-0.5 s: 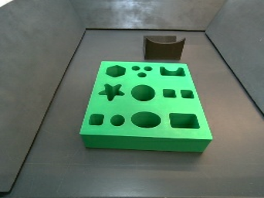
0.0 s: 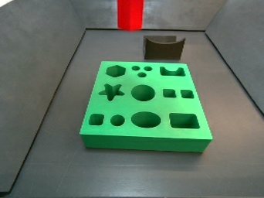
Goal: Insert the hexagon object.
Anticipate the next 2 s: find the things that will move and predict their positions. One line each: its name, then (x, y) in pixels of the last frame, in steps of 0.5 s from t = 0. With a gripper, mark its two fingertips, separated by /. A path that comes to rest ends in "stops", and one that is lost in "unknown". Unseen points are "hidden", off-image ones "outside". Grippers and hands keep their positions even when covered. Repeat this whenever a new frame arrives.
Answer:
red hexagonal peg: (130, 2) (116, 28) (115, 49) (114, 52) (112, 54)
robot gripper: outside (104, 28)/(130, 29) (102, 48)/(127, 48) (101, 52)/(126, 52) (99, 54)/(124, 54)

